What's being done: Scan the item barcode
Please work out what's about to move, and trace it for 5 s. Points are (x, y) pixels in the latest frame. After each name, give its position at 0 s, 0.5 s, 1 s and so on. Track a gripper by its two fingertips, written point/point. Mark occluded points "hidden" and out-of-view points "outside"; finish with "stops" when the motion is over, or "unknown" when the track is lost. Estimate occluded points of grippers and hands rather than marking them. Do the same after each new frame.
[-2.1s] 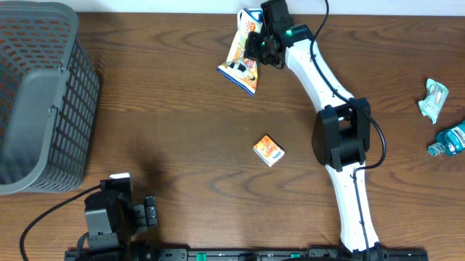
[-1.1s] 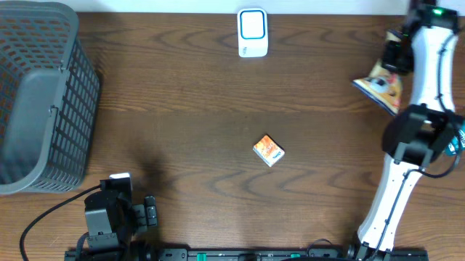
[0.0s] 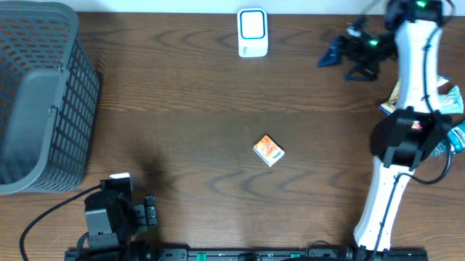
small orange tissue pack: (269, 150) (269, 150) (269, 150) (269, 150) (269, 150) (262, 155) (254, 161) (247, 165) (251, 159) (253, 117) (241, 103)
robot's right gripper: (317, 65)/(342, 76) (274, 85)/(315, 78) (281, 122)/(317, 134) (261, 152)/(278, 162) (270, 151)/(280, 157) (270, 158)/(274, 160) (263, 163)/(263, 163) (256, 181)/(256, 181) (247, 158)/(247, 158) (254, 128)/(254, 128) (241, 113)/(241, 113)

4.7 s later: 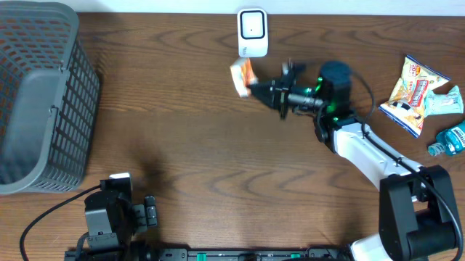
small orange tissue pack: (243, 77) (239, 121) (238, 138) (239, 136) (235, 116) (245, 82) (253, 41) (241, 18) (238, 15) hidden hidden
robot's right gripper: (246, 85)/(246, 85) (240, 130)/(240, 130) (243, 132)/(243, 132) (243, 132)/(243, 132) (239, 115)/(239, 115) (247, 89)/(247, 89) (258, 51)/(258, 51) (234, 26)/(234, 26) (242, 22)/(242, 22) (238, 30)/(238, 30) (296, 39)/(296, 39)

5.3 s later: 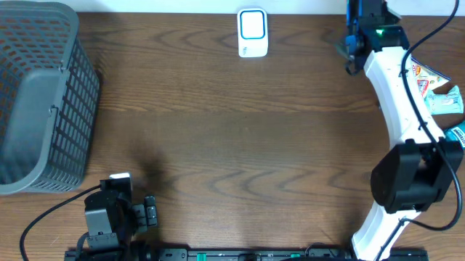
robot's right gripper: (372, 54)/(372, 54) (398, 102)/(426, 119) (402, 47)/(434, 74) (401, 117)/(445, 140) (398, 213)/(448, 231) (396, 195)/(459, 195) (346, 153)/(396, 139) (331, 148)/(373, 136) (333, 150)/(371, 146) (336, 149)/(375, 146) (336, 149)/(375, 146)

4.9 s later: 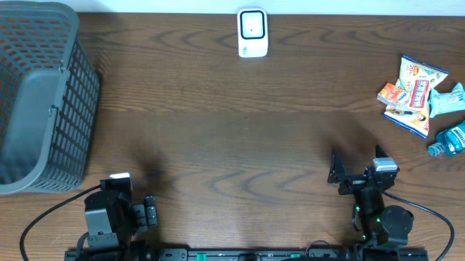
robot's left gripper: (107, 202)/(146, 197) (119, 166)/(159, 167) (135, 147)/(173, 154) (129, 146)/(167, 151) (127, 147)/(166, 151) (124, 148)/(163, 150) (121, 149)/(159, 148) (119, 150)/(157, 148) stops

